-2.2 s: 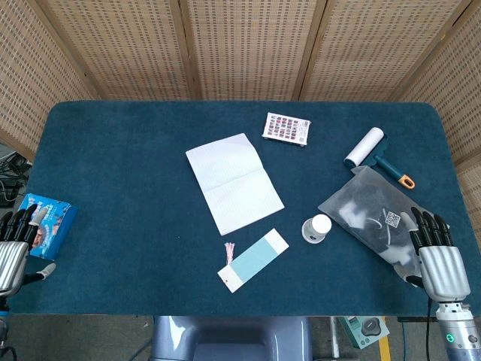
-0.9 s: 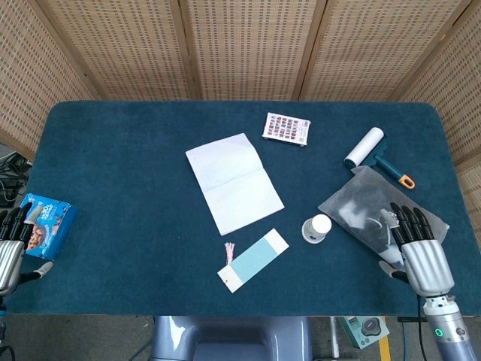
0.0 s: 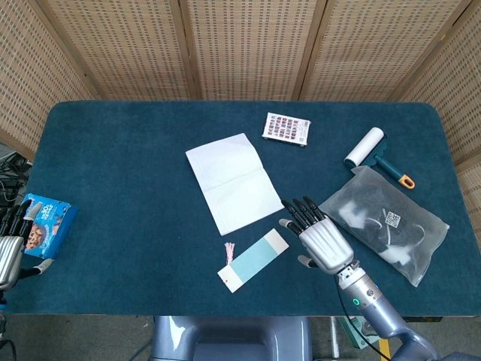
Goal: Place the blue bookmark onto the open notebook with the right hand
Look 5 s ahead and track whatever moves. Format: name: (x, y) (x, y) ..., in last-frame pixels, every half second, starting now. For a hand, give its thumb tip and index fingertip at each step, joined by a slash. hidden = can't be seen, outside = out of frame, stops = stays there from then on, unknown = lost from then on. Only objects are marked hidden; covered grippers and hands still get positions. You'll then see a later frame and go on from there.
blue bookmark with pink tassel: (253, 260) (253, 260) (253, 260) (253, 260) (253, 260) (253, 260) (253, 260) (253, 261) (253, 262) (252, 263) (244, 255)
right hand: (299, 258)/(280, 221) (288, 271)/(268, 238) (280, 268)/(259, 237) (275, 266)/(253, 237) (273, 267)/(250, 239) (271, 268)/(248, 240) (270, 267)/(247, 241) (268, 265)/(246, 242) (266, 263)/(245, 243) (265, 262)/(243, 243) (259, 258)/(239, 235)

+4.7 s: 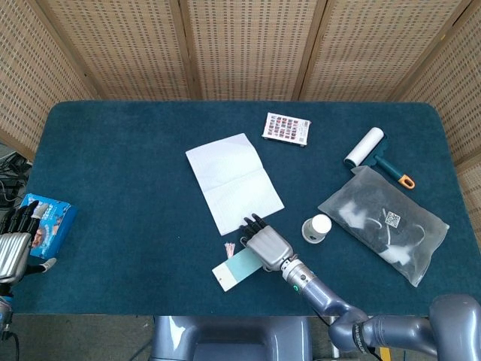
blue bookmark with pink tassel: (249, 261) (240, 250) (232, 233) (232, 199) (233, 193) (229, 194) (231, 190) stops
right hand: (263, 262)/(242, 241) (257, 255)/(237, 231) (247, 240)/(229, 214) (246, 207)/(230, 180) (247, 199)/(231, 173) (243, 199)/(226, 174) (245, 196)/(228, 170) (247, 196)/(228, 170) (247, 193)/(227, 162) (243, 200)/(223, 176) (251, 206)/(235, 184)

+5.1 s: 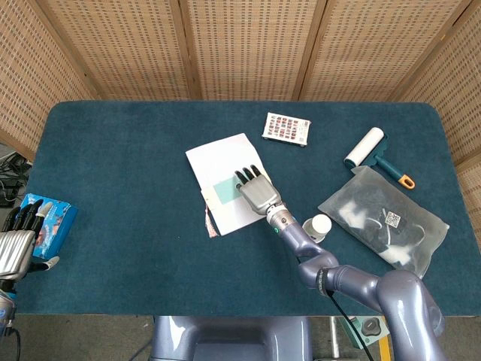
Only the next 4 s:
right hand: (253, 207)/(238, 186) (251, 204)/(235, 181) (251, 202)/(235, 180) (251, 203)/(236, 181) (252, 205)/(236, 183) (251, 205)/(235, 183) (250, 205)/(231, 179) (262, 210)/(241, 173) (281, 216)/(261, 171)

